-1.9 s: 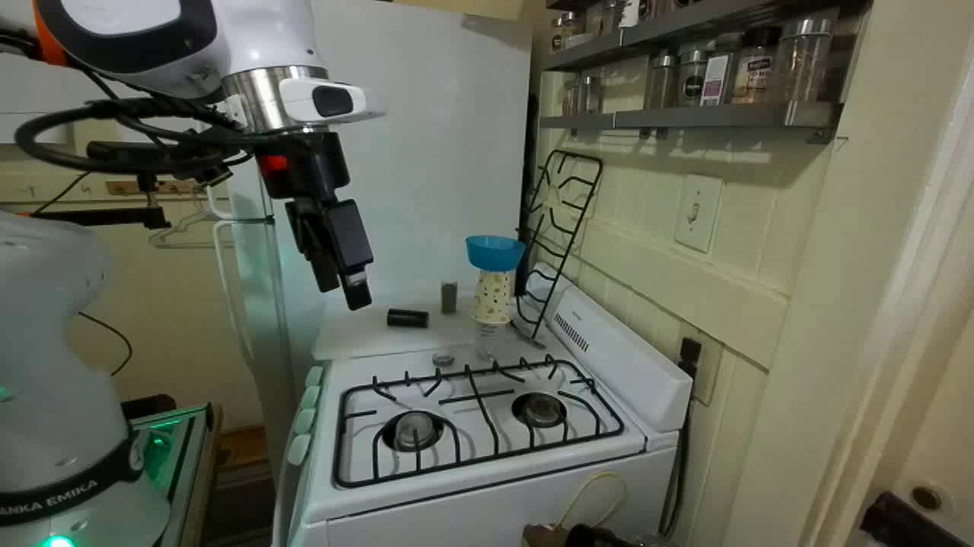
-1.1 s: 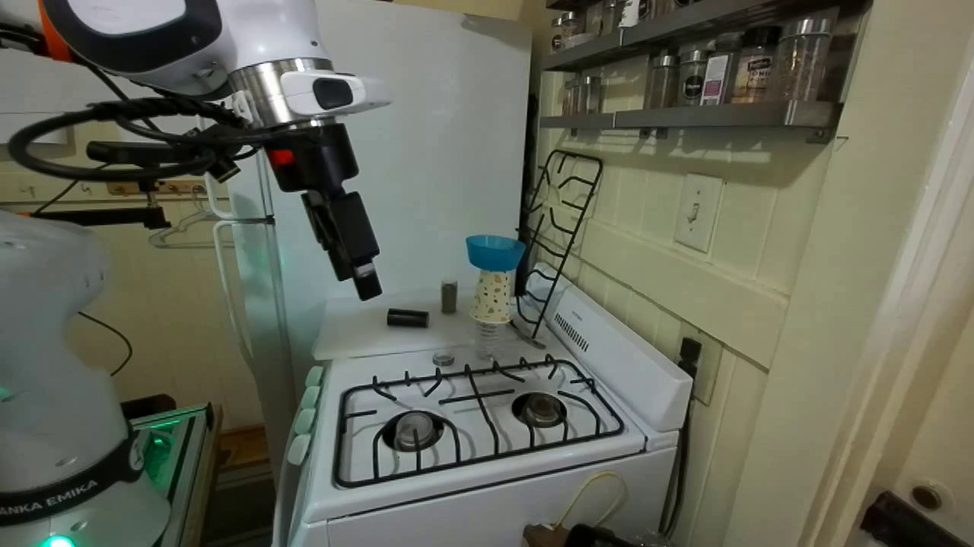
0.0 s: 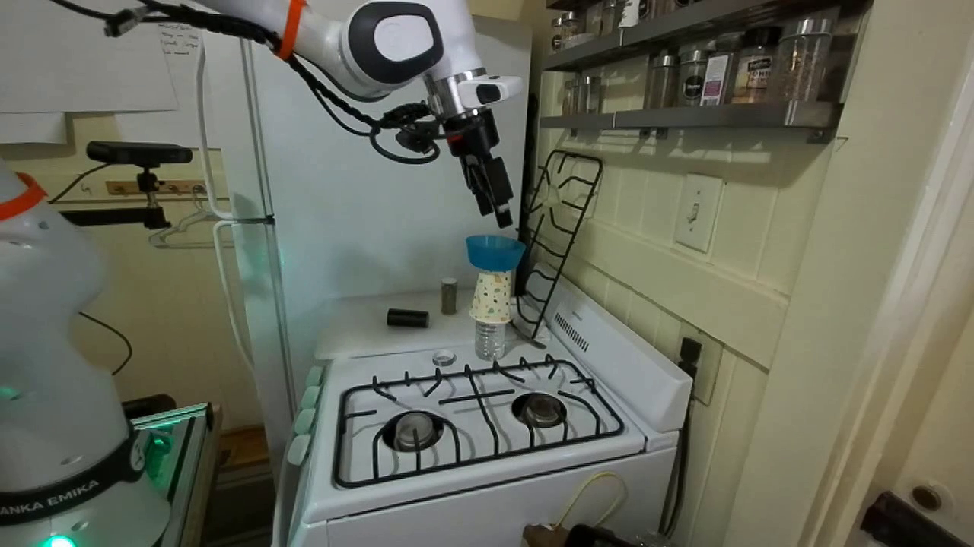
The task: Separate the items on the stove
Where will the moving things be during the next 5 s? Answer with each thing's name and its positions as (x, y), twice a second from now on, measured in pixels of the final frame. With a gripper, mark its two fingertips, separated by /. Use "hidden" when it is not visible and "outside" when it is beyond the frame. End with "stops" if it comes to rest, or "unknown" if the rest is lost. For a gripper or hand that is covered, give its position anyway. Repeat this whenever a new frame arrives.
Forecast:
blue bowl: (495, 252) (495, 252) (495, 252) (495, 252) (496, 251) (504, 232) (538, 257) (554, 333) (546, 375) stops
gripper: (506, 226)/(488, 216) (517, 224)/(495, 215) (510, 256)/(490, 241) (514, 259)/(498, 248) (511, 264)/(507, 261) (512, 238)/(511, 238) (546, 256)/(545, 255) (550, 348)/(551, 347) (544, 389)/(545, 386) (544, 360)/(547, 340) (515, 279)/(512, 259)

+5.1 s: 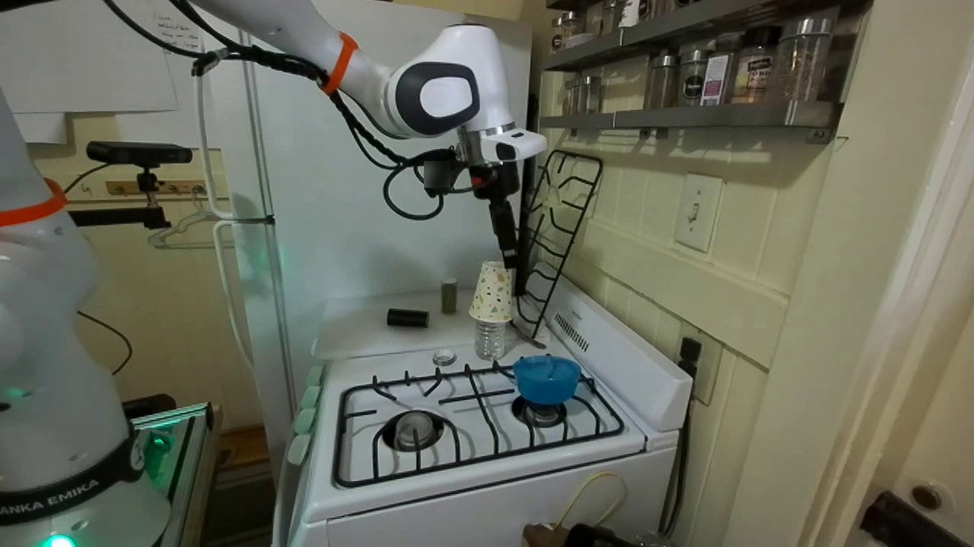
speckled paper cup: (492, 293) (492, 293) (492, 293) (491, 286) (495, 259) (511, 221) (539, 252) (552, 305) (551, 324) (546, 338) (546, 352)
gripper: (513, 270)/(507, 251) (504, 257)/(484, 240) (510, 274)/(488, 258) (502, 272)/(486, 263) (506, 246)/(492, 238) (517, 198)/(504, 190) (543, 223)/(535, 211) (562, 292)/(556, 275) (555, 308)/(552, 290) (552, 323)/(550, 305) (551, 330)/(551, 304)

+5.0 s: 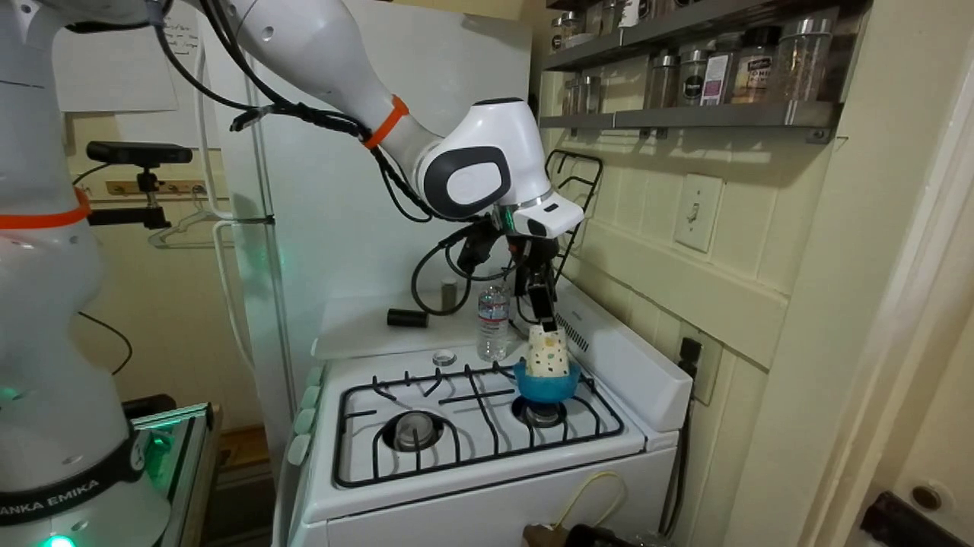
clear plastic water bottle: (493, 318) (493, 318) (493, 318) (493, 318) (493, 318) (493, 318) (493, 318) (487, 304) (467, 280) (433, 292) (419, 318)
gripper: (551, 330)/(551, 304) (545, 294)/(538, 269) (497, 260)/(482, 238) (506, 284)/(488, 263) (504, 284)/(488, 271) (501, 278)/(486, 269) (500, 279)/(491, 274) (493, 264)/(485, 260) (468, 231)/(460, 228) (426, 241)/(425, 234) (424, 253)/(423, 245)

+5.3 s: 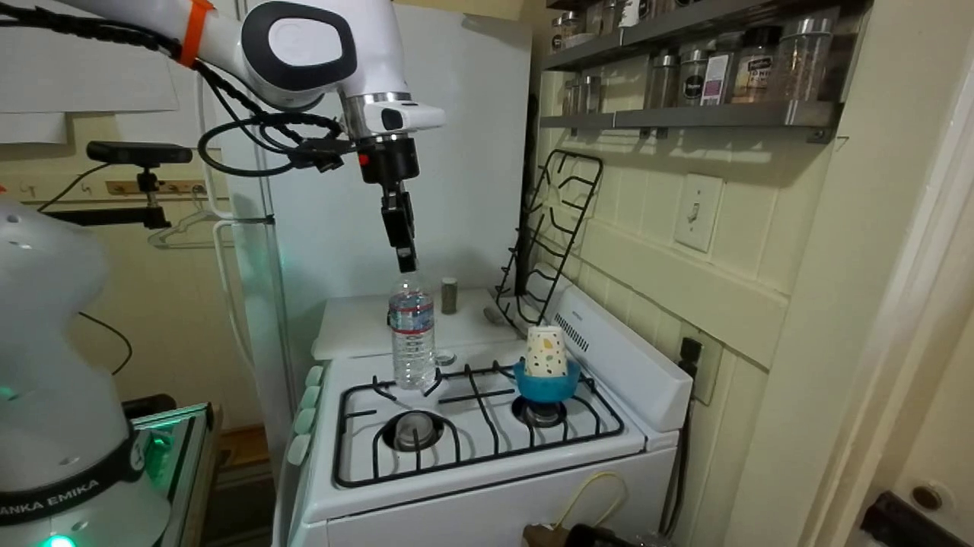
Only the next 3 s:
clear plastic water bottle: (412, 331) (401, 346) (406, 355) (408, 357) (407, 358) (409, 363) (410, 372)
gripper: (410, 272)/(411, 266) (399, 284)/(400, 279) (414, 296)/(414, 291) (406, 301)/(406, 295) (403, 302)/(403, 296) (404, 310)/(405, 303) (407, 324)/(408, 316)

